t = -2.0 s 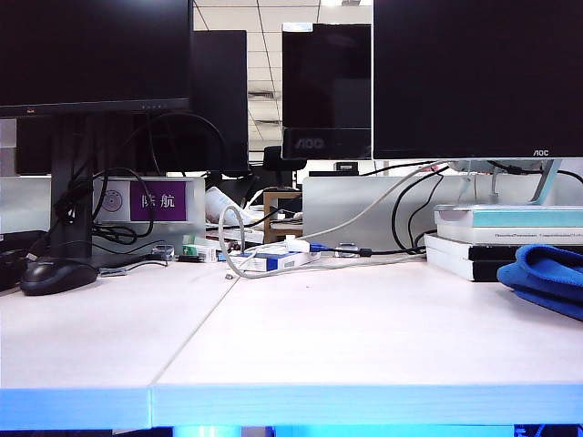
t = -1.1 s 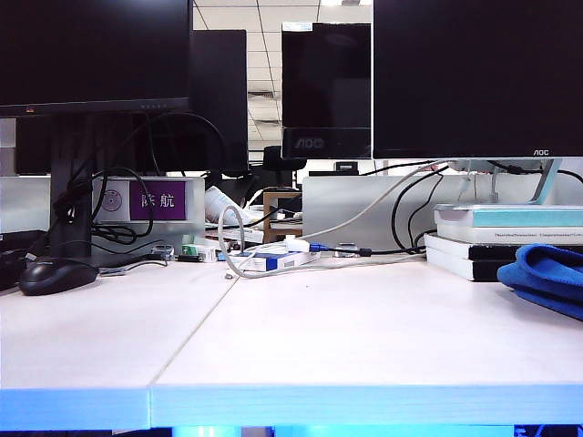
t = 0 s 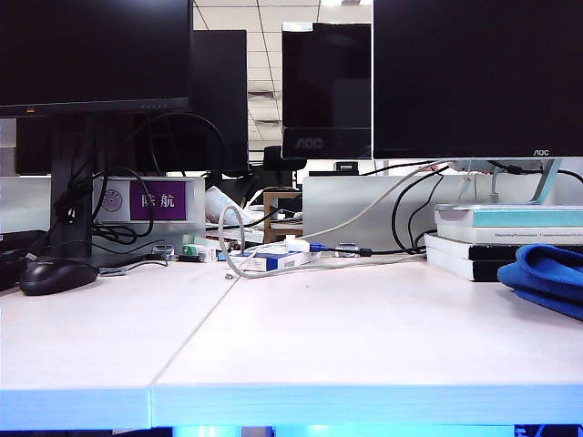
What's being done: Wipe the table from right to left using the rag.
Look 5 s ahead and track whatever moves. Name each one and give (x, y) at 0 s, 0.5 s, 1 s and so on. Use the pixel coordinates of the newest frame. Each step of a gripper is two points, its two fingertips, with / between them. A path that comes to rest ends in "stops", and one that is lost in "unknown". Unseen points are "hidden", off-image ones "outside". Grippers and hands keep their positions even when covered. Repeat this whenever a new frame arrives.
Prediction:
blue rag: (554, 281) (554, 281) (554, 281) (554, 281) (554, 281) (554, 281) (554, 281) (554, 282) (554, 284) (568, 277) hidden
robot's right gripper: outside outside outside outside outside outside (579, 229)/outside outside outside outside outside

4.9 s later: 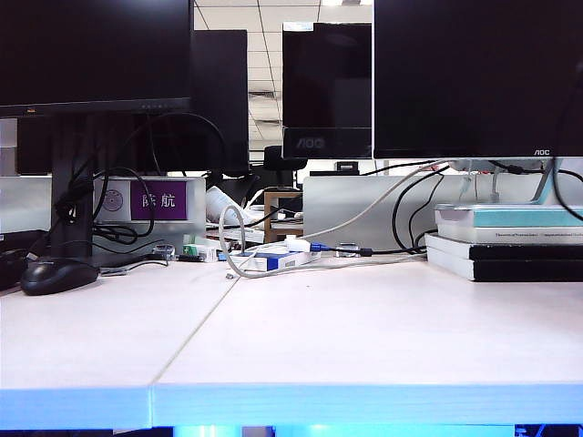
blue rag: hidden hidden (576, 277) (552, 291) (510, 295) (448, 297) (384, 298) (301, 301) (215, 302) (146, 303) (93, 297)
robot's right gripper: outside outside outside outside (508, 307)/(513, 307) (431, 306)/(437, 307) (375, 306)/(380, 307) (298, 306)/(304, 308) (216, 317)/(222, 320) (158, 312)/(163, 316) (106, 291)/(112, 294)

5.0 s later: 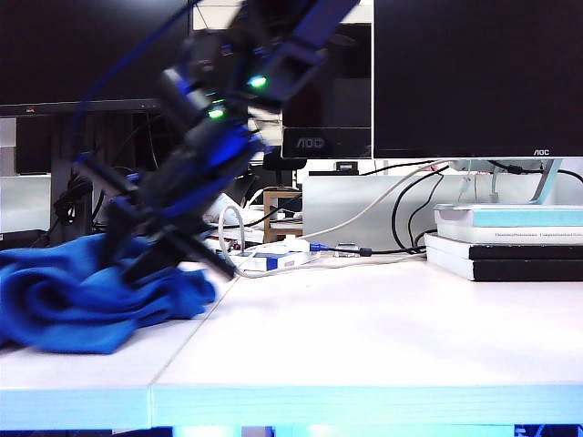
blue rag: (87, 296) (38, 309) (25, 309) (15, 307) (10, 305) (7, 304) (13, 304) (16, 308) (25, 309) (36, 308) (39, 301)
robot's right gripper: (97, 292)/(103, 296) outside outside outside outside outside outside outside outside outside/(10, 316) outside/(27, 292)

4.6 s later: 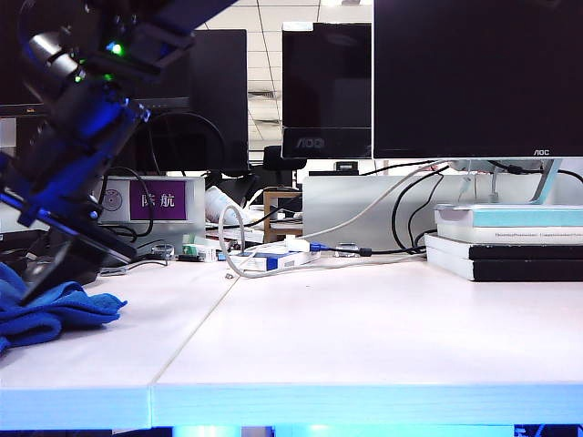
blue rag: (38, 308) (40, 299) (41, 289) (42, 276) (45, 262) (49, 254) (62, 244) (63, 242) (62, 241) (52, 216) (61, 219)
robot's left gripper: outside outside outside outside outside outside outside outside outside outside (4, 246)/(4, 246)
robot's right gripper: outside/(16, 309) outside/(33, 277) outside/(39, 228) outside/(44, 192) outside/(43, 159) outside/(47, 139) outside/(56, 111) outside/(52, 108) outside/(53, 107) outside/(47, 69) outside/(86, 12)

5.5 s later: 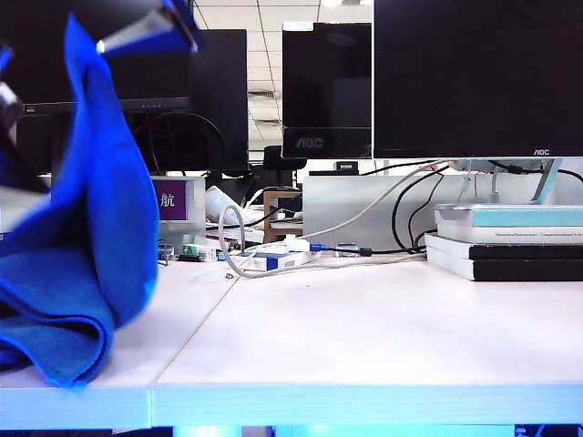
blue rag: (80, 239) (95, 255) (102, 268) (116, 309) stops
robot's left gripper: (40, 185)/(40, 185) (71, 186)/(71, 186) (93, 256)/(93, 256) (106, 281)/(106, 281) (113, 123)/(113, 123) outside outside outside outside outside outside
robot's right gripper: outside/(92, 54) (18, 0)/(89, 83) outside/(86, 80) outside/(121, 21) outside outside outside outside (578, 13)/outside outside outside

